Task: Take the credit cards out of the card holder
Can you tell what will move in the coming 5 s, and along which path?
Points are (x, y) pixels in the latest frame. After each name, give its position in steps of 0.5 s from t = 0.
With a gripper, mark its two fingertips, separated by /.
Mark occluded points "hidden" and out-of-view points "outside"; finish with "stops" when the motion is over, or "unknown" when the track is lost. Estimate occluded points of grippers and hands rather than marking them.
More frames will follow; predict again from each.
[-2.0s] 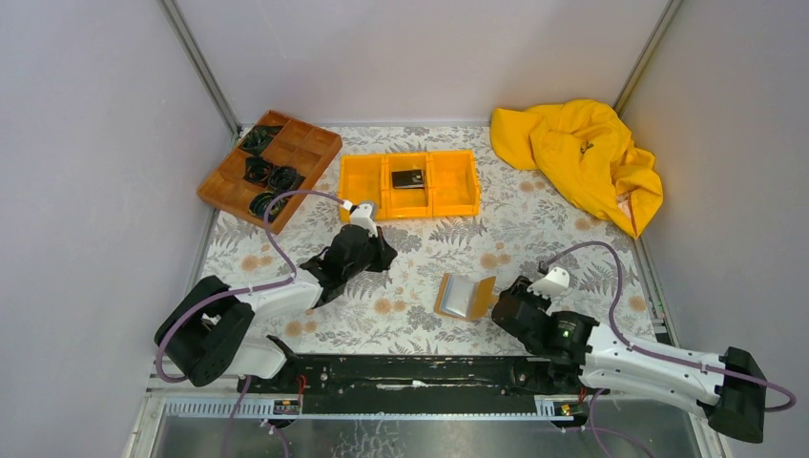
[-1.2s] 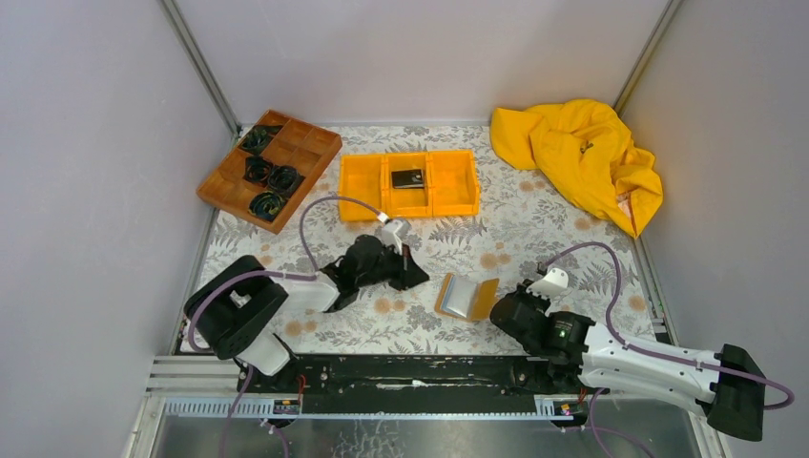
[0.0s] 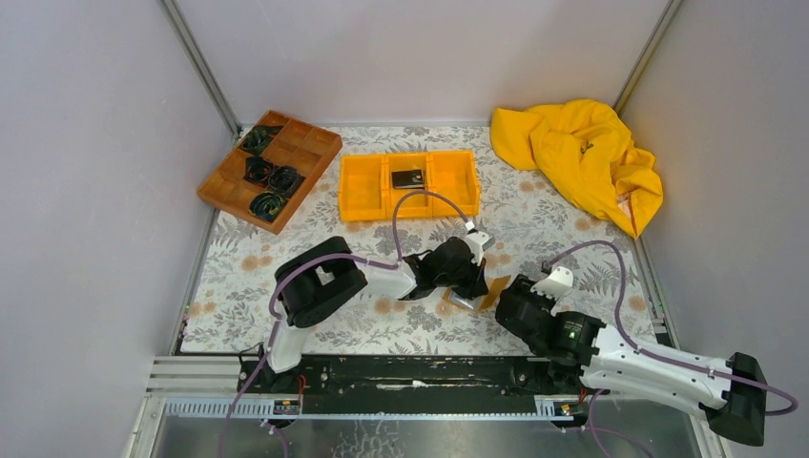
orange card holder: (475, 294) (475, 291) (465, 287) (451, 285) stops
robot's left gripper: (485, 288)/(485, 288) (482, 284)/(482, 284) (467, 279)/(467, 279) (454, 279)/(454, 279) (431, 263)/(431, 263) (428, 270)/(437, 271) (430, 270)/(439, 272) (438, 275)/(443, 276) (441, 275)/(445, 276) (434, 274)/(436, 274) (451, 284)/(453, 284)
robot's right gripper: (503, 292)/(523, 299) (498, 292)/(506, 294) (494, 295)/(494, 295) (485, 278)/(485, 278) (460, 261)/(460, 261) (460, 275)/(460, 275) (457, 275)/(457, 275) (456, 275)/(456, 275) (456, 275)/(456, 275) (462, 279)/(462, 279) (465, 274)/(465, 274)

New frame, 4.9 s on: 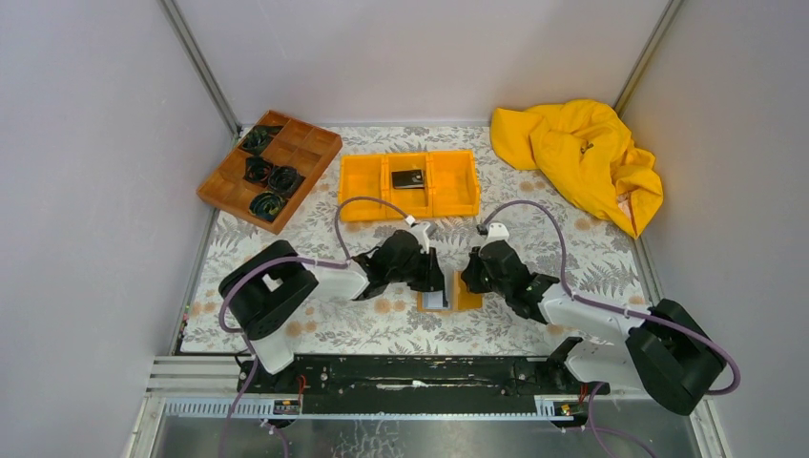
robot's left gripper: (447, 285)/(449, 285) (464, 287)/(468, 288) (460, 287)/(467, 289) (450, 286)/(458, 288) (428, 282)/(438, 284) (425, 283)/(438, 285) (428, 283)/(439, 285) (432, 283)/(442, 285) (437, 283)/(447, 285) (448, 281)/(458, 283) (463, 276)/(472, 278)

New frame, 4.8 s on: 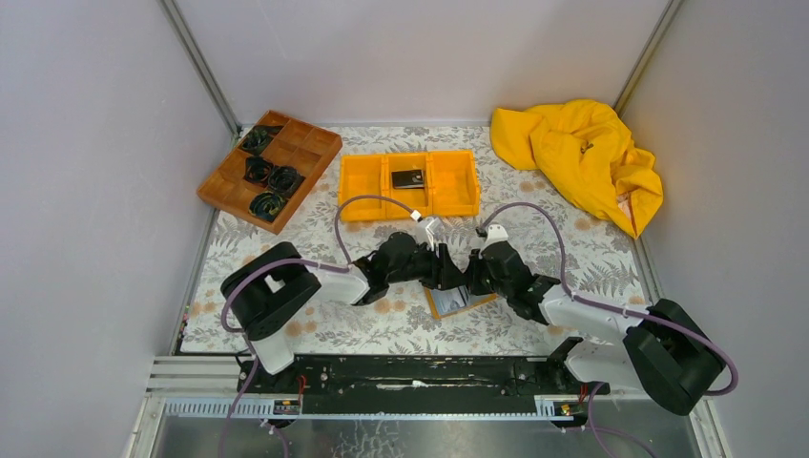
robot's left gripper: (459, 277)/(469, 279) (464, 279)/(474, 282) (449, 278)/(449, 278) (428, 265)/(435, 266) (414, 255)/(434, 257) (411, 255)/(433, 257) (410, 256)/(433, 256) (417, 256)/(428, 256) (438, 276)/(438, 276) stops
robot's right gripper: (461, 278)/(461, 278) (480, 264)/(484, 264) (467, 281)/(467, 281) (463, 279)/(463, 279) (471, 310)/(471, 310) (454, 315)/(454, 315) (441, 306)/(441, 306) (441, 290)/(441, 290) (461, 265)/(466, 264) (462, 278)/(470, 277) (459, 282)/(472, 281)

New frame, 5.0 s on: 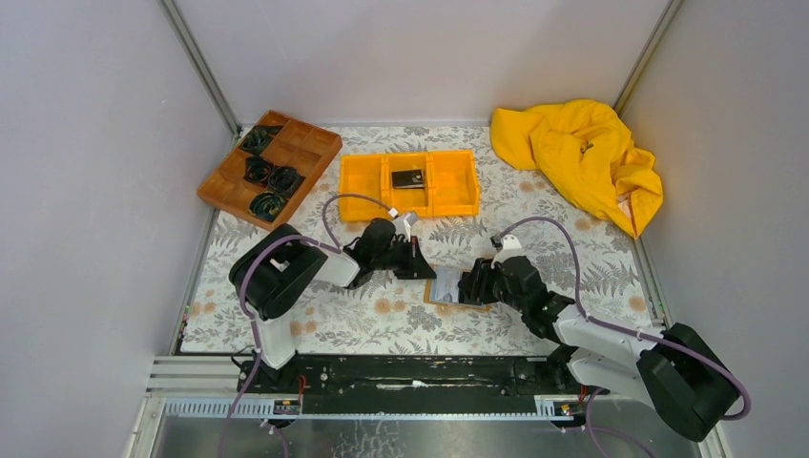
robot's right gripper: (459, 283)/(472, 281) (456, 285)/(468, 284) (449, 289)/(460, 287) (446, 289)/(456, 288) (445, 290)/(453, 290) (446, 283)/(453, 285) (443, 276)/(449, 279) (446, 276)/(451, 277) (449, 276)/(454, 277) stops

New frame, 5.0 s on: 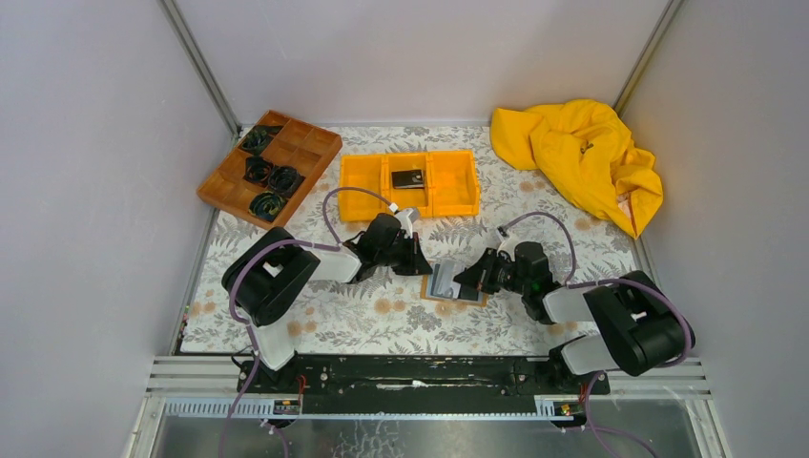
silver credit card: (450, 281) (460, 270) (476, 266) (480, 264) (450, 277) (443, 284) (442, 285) (440, 283) (435, 279) stops
robot's left gripper: (431, 268)/(431, 268) (428, 267)/(428, 267) (426, 268)/(426, 268) (412, 255)/(431, 258) (422, 256)/(435, 261) (434, 261)/(439, 266) (437, 267)/(438, 268) (436, 266)/(436, 266) (431, 263)/(431, 263) (421, 254)/(421, 254) (426, 255)/(426, 255)
robot's right gripper: (456, 277)/(456, 277) (467, 269)/(467, 269) (479, 265)/(479, 265) (483, 264)/(483, 264) (453, 276)/(453, 276) (446, 283)/(446, 283) stops

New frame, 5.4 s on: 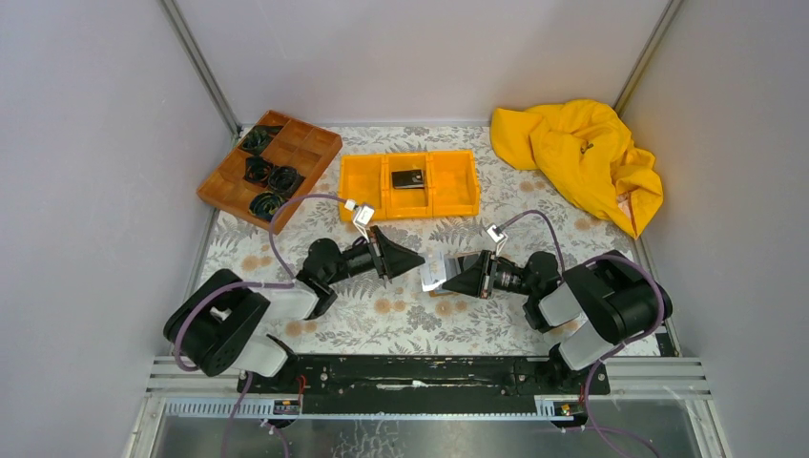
silver credit card: (434, 275) (434, 275) (434, 275) (434, 267) (431, 216) (410, 168) (406, 166) (409, 167) (413, 168) hidden hidden
robot's left gripper: (423, 254)/(425, 257) (420, 259)/(422, 261) (426, 269)/(427, 270) (429, 271)/(429, 271) (425, 215)/(425, 215) (407, 168)/(407, 168) (401, 167)/(401, 167) (407, 166)/(407, 166) (408, 170)/(408, 170) (409, 172)/(414, 166) (403, 179)/(410, 170)

